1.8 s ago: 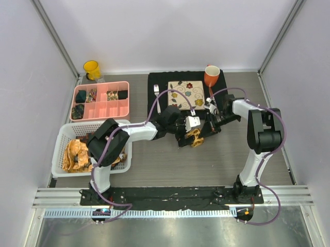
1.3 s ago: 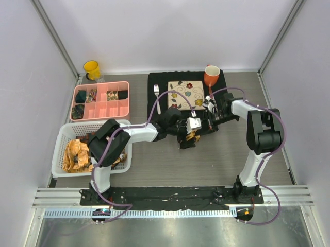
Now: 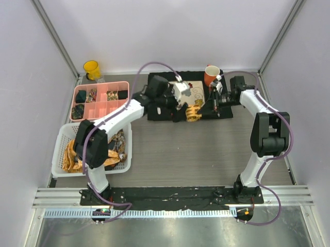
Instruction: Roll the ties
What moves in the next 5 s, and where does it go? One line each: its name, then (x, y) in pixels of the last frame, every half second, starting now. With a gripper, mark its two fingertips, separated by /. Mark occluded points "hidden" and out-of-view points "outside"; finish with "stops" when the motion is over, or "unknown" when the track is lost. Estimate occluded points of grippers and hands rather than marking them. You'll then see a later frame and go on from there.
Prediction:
rolled yellow patterned tie: (193, 113) (180, 100) (167, 88) (163, 89) (162, 90) (162, 90) (154, 92) (131, 91) (106, 93) (90, 95) (88, 100)
robot's left gripper: (179, 106)/(187, 119) (149, 89)/(160, 88) (154, 96)/(160, 89) (160, 92)/(164, 85) (163, 95)/(167, 88) (163, 94)/(166, 90) (158, 95)/(160, 93) (130, 89)/(133, 89) (103, 97)/(108, 98) (84, 93)/(87, 99) (86, 99)/(89, 103)
robot's right gripper: (198, 114)/(198, 114) (189, 88)/(189, 89) (172, 91)/(172, 91) (169, 92)/(169, 92) (168, 93)/(168, 93) (168, 93)/(168, 94) (167, 95)/(167, 98) (172, 86)/(181, 85) (180, 89)/(187, 92) (179, 91)/(186, 94) (179, 92)/(186, 94)

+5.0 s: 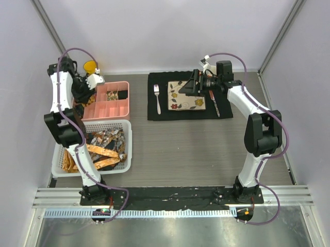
rolled yellow patterned tie: (88, 99) (87, 104) (89, 110) stops
robot's left gripper: (85, 97)/(87, 103) (87, 103)/(92, 105) (89, 113)/(94, 112) (88, 115)/(93, 114) (85, 114)/(91, 114) (89, 111)/(95, 111) (84, 112)/(90, 112) (86, 112)/(92, 112) (87, 113)/(94, 113) (85, 113)/(96, 113) (83, 110)/(96, 110)

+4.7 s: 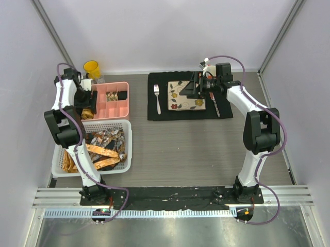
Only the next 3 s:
robot's left gripper: (85, 113)/(97, 113) (83, 109)/(96, 109) (84, 110)/(92, 110) (83, 113)/(93, 114) (81, 92)/(98, 94) (111, 67)/(128, 76) (131, 88)/(147, 94)
robot's right gripper: (180, 94)/(186, 97) (180, 94)/(186, 97) (180, 94)/(186, 97) (180, 94)/(187, 97) (183, 91)/(191, 94) (200, 87)/(212, 89) (211, 114)/(226, 114)

